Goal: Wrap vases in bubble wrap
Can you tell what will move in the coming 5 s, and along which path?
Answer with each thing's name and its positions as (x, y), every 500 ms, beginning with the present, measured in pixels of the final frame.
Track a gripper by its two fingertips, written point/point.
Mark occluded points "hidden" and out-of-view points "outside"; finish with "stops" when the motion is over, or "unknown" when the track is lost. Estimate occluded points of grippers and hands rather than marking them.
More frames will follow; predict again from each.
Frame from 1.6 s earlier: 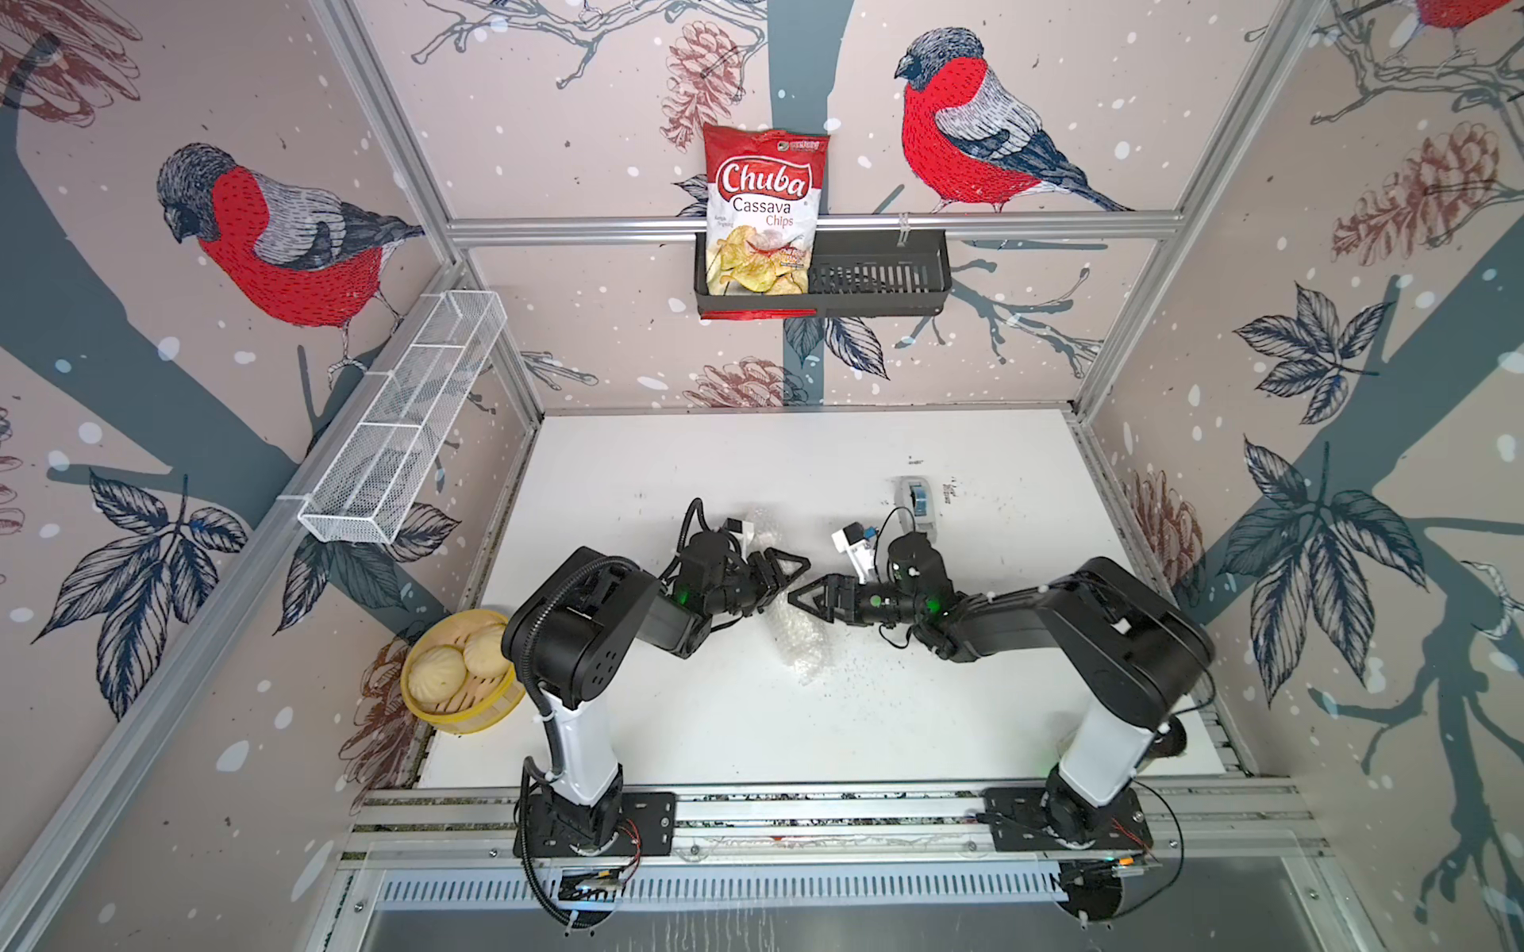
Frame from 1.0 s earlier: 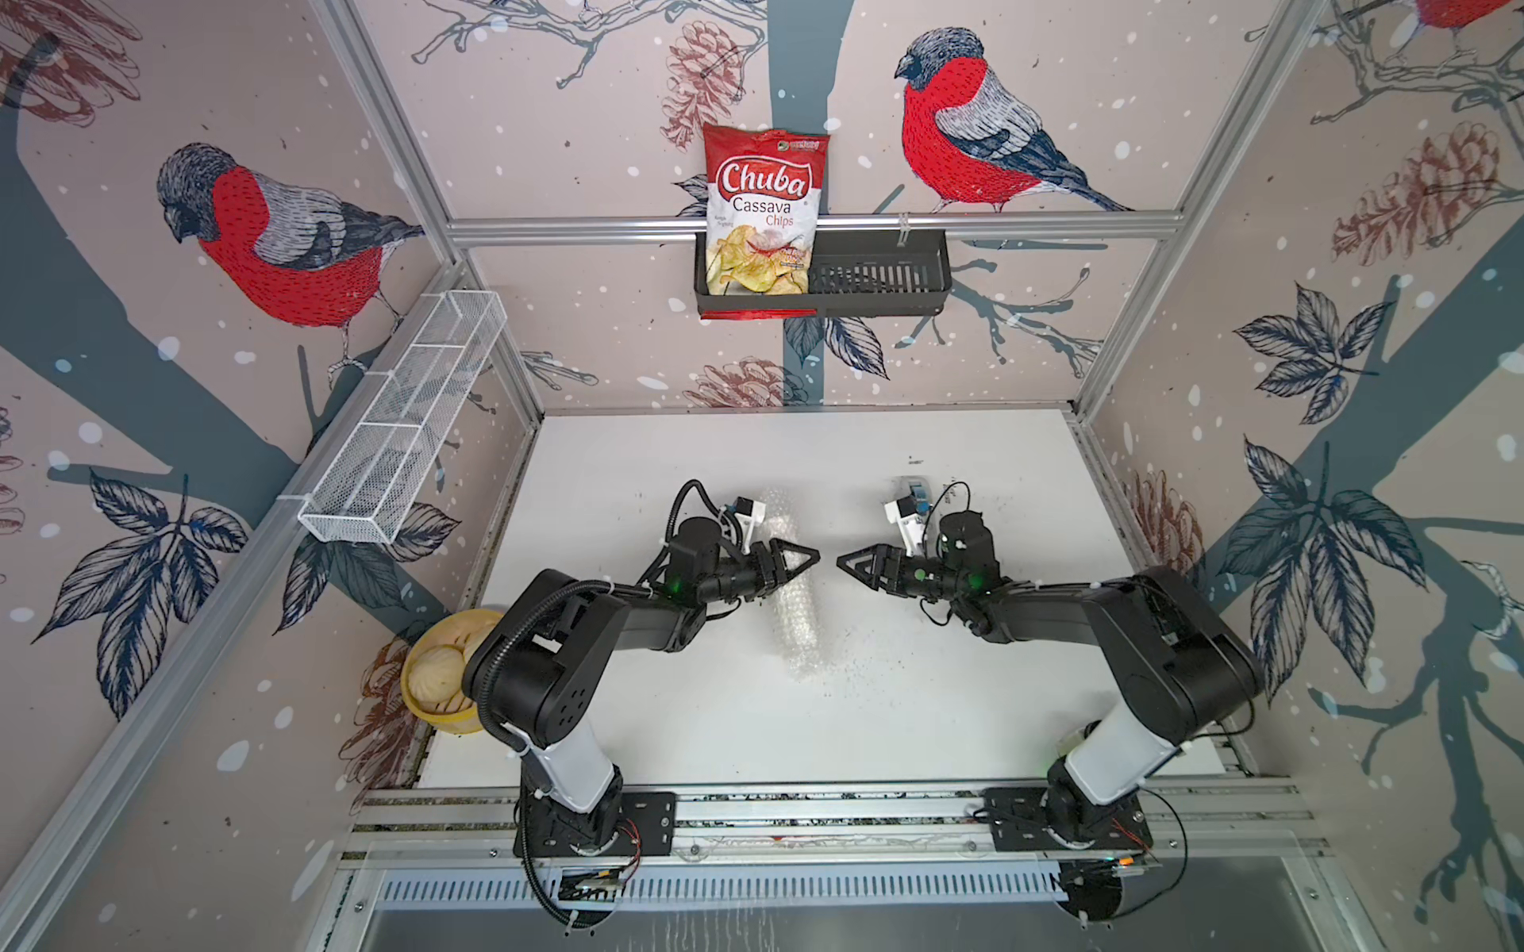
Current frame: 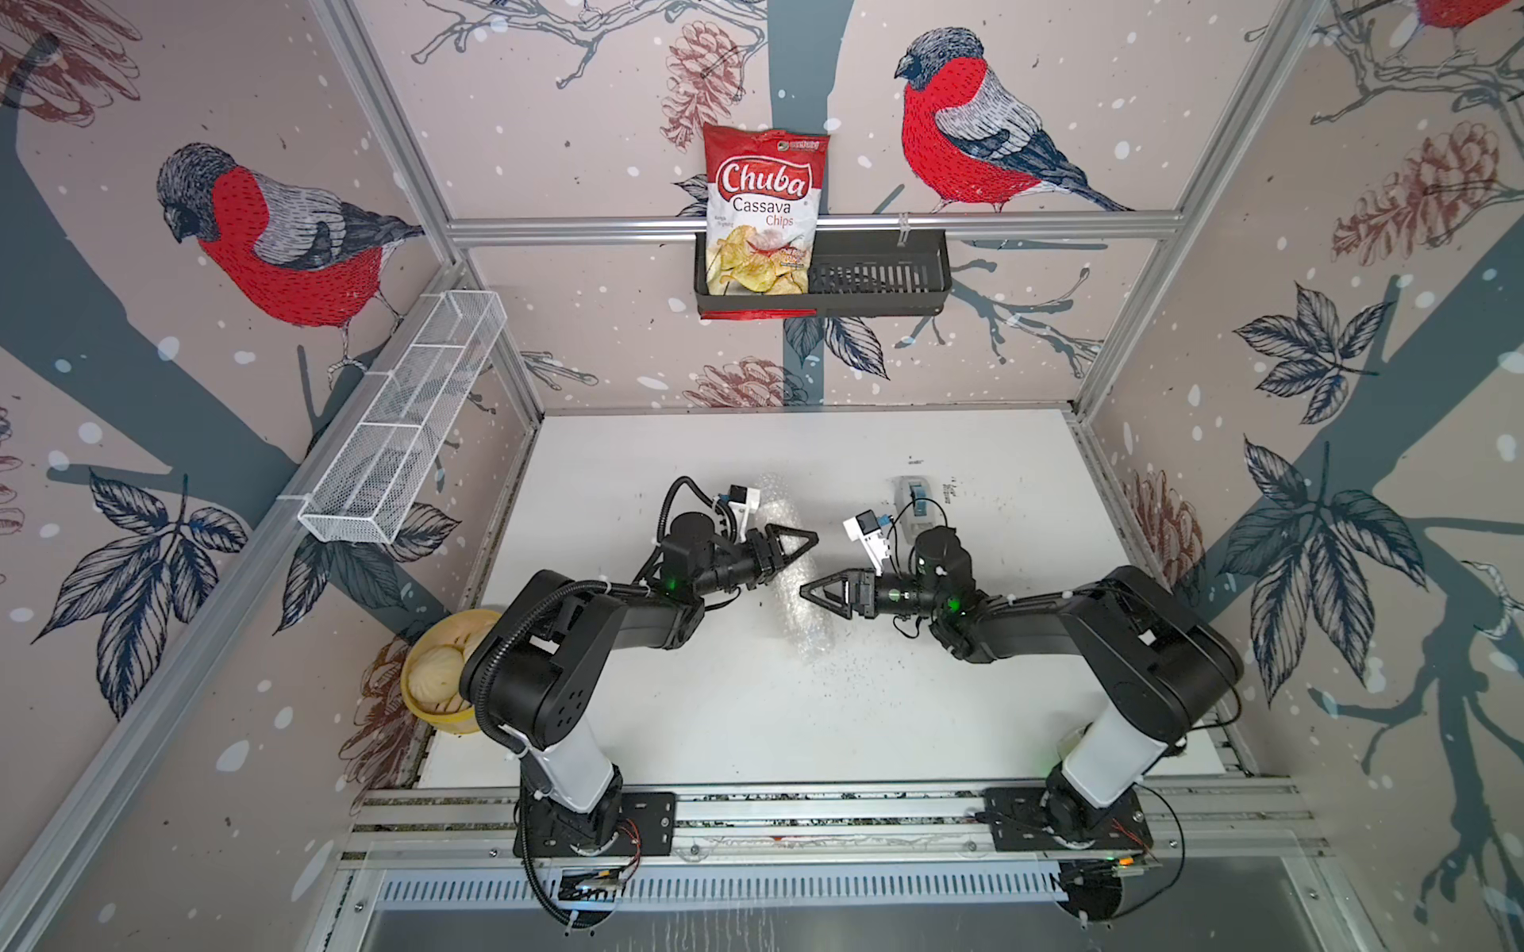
bubble-wrapped white vase: (793, 578) (795, 576) (796, 573) (800, 571) (810, 569) (820, 568) (826, 568) (815, 576) (804, 583) stops
robot's left gripper: (806, 550)/(816, 538) (809, 547)/(818, 535) (810, 545)/(818, 533) (810, 545)/(818, 532) (804, 541)/(817, 522) (774, 550)/(797, 527) (801, 566)/(817, 545) (810, 561)/(818, 543) stops
robot's right gripper: (802, 591)/(815, 588) (808, 587)/(819, 584) (786, 595)/(794, 593) (780, 590)/(788, 589) (782, 587)/(795, 584) (807, 586)/(834, 578) (809, 606)/(834, 597) (791, 610)/(814, 599) (791, 612)/(817, 600) (854, 573)/(880, 572) (825, 566)/(839, 569)

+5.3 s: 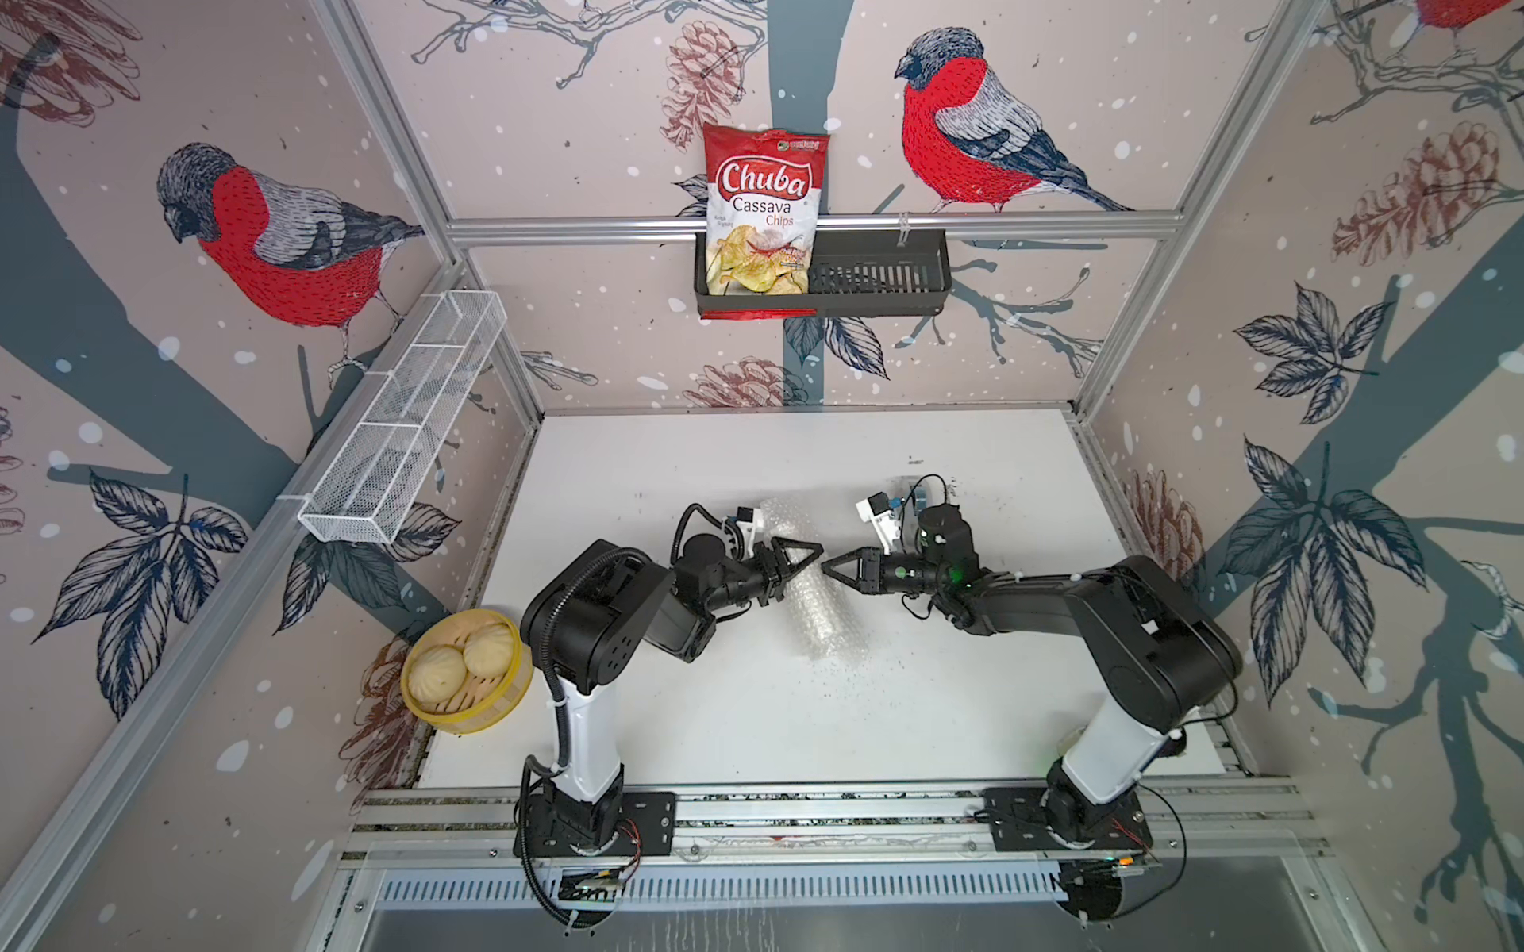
robot's right gripper: (822, 568)/(824, 568) (819, 572)/(823, 571) (821, 570)/(822, 570) (816, 577)/(817, 577) (807, 587)/(809, 586) (799, 590)/(810, 584) (871, 540)/(897, 541) (928, 488)/(951, 498) (920, 495)/(936, 500) (916, 503)/(932, 508) (908, 503)/(930, 510)

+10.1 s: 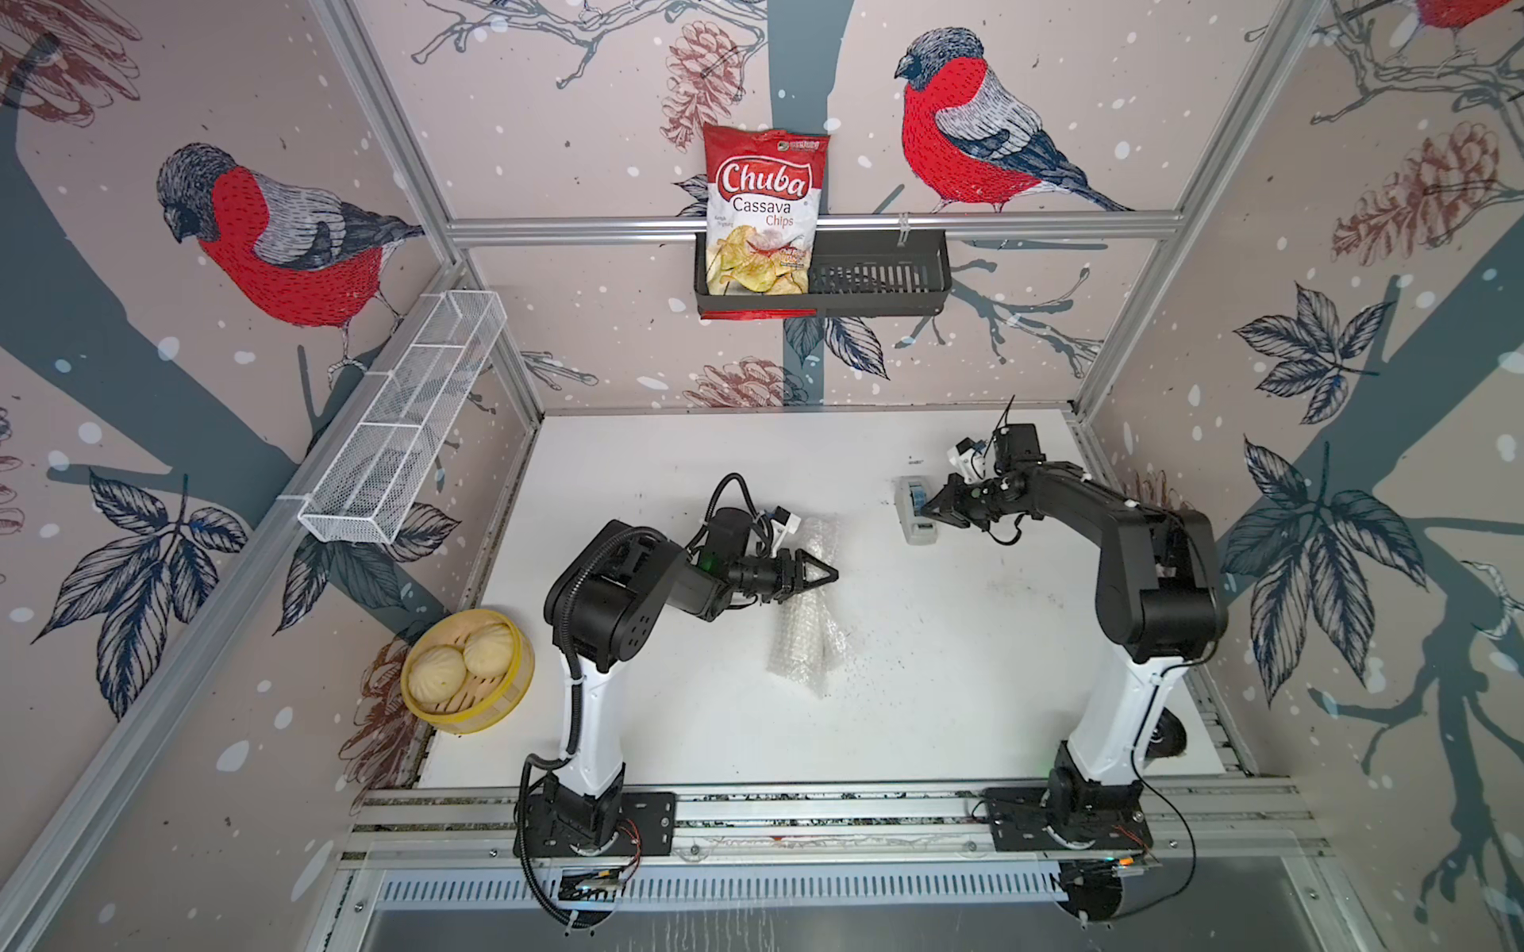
robot's right gripper: (922, 511)/(923, 511) (913, 508)/(933, 517) (907, 510)/(923, 518) (905, 510)/(919, 517) (914, 515)/(918, 517) (917, 516)/(917, 516) (918, 514)/(918, 514) (920, 518)/(920, 519) (920, 532)/(921, 532) (924, 515)/(924, 516) (924, 542)/(925, 542)

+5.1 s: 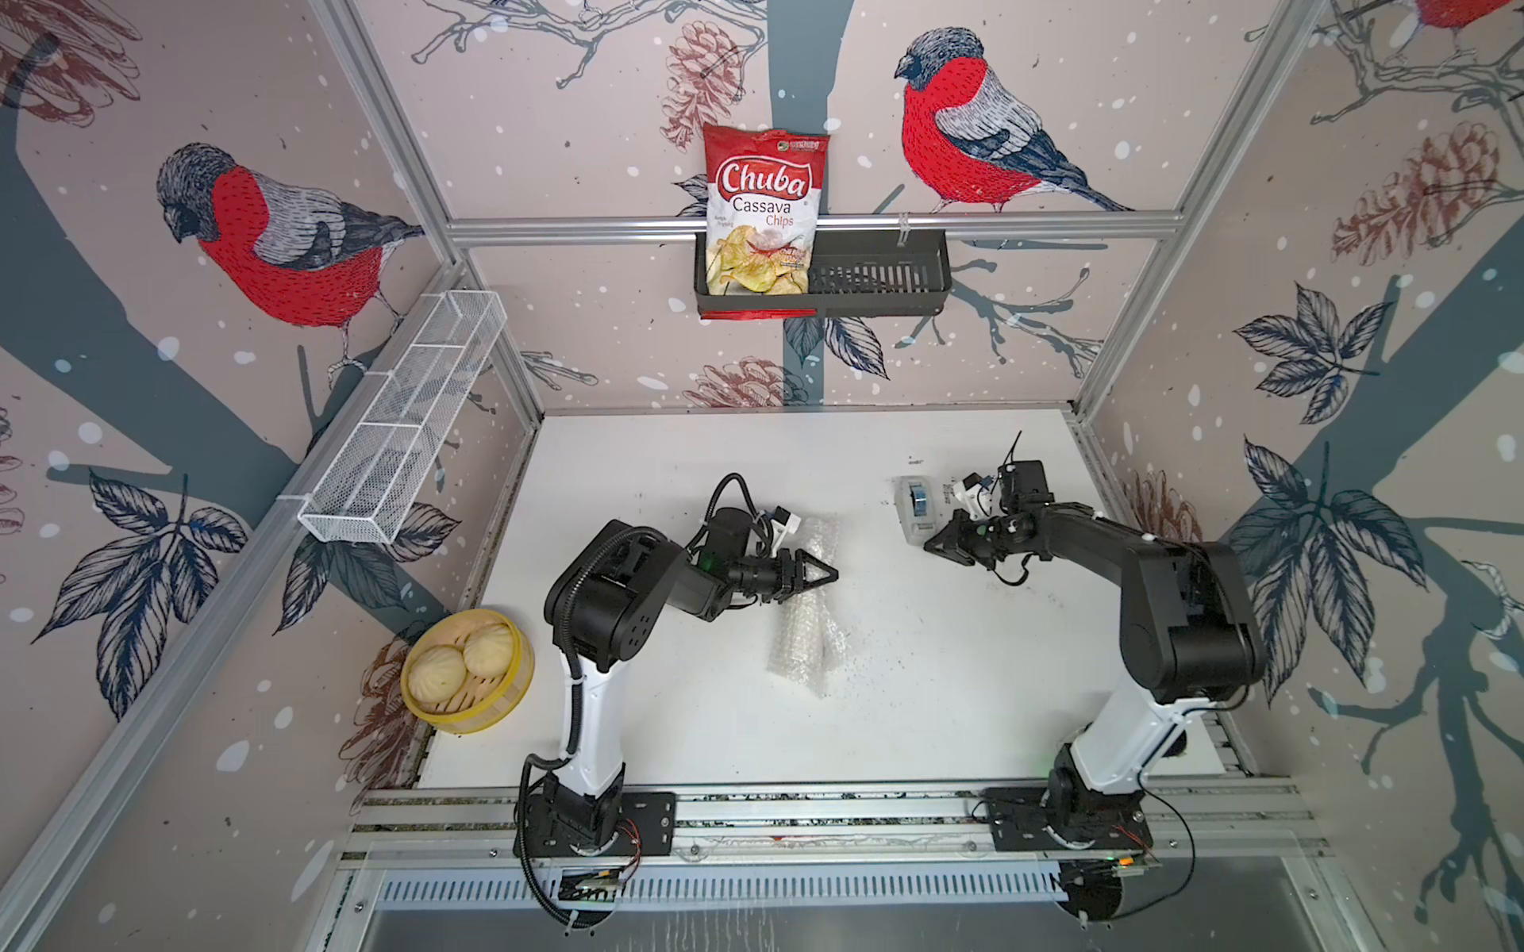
clear tape strip: (922, 545) (938, 549) (949, 554) (905, 552) (833, 605) (831, 605) (824, 602) stops
robot's right gripper: (925, 547)/(925, 547) (932, 559)/(932, 560) (962, 555)/(963, 555) (908, 550)/(908, 550) (839, 608)/(839, 607) (838, 613)/(839, 613) (828, 608)/(828, 608) (819, 610)/(820, 609) (817, 612)/(833, 602) (844, 598)/(860, 589) (833, 602)/(834, 602)

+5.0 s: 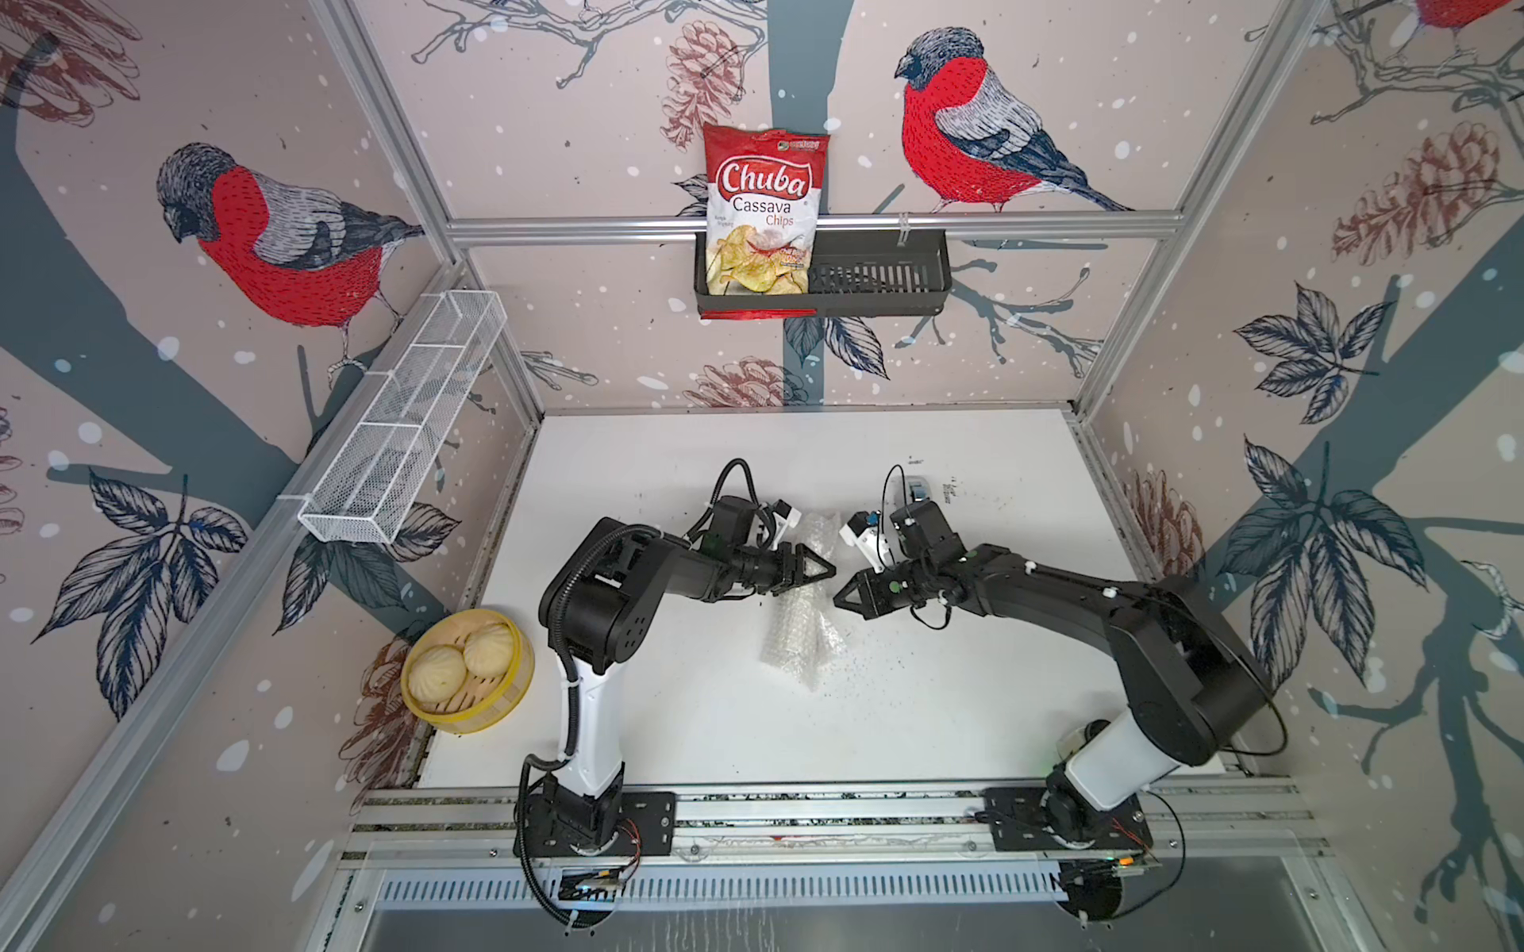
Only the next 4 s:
robot's right gripper: (835, 602)/(837, 601) (816, 602)/(817, 602) (826, 604)/(827, 604) (824, 605)/(825, 604) (818, 605)/(818, 605) (818, 587)/(819, 586) (802, 598)/(803, 598) (828, 588)/(829, 587) (808, 602)/(809, 602)

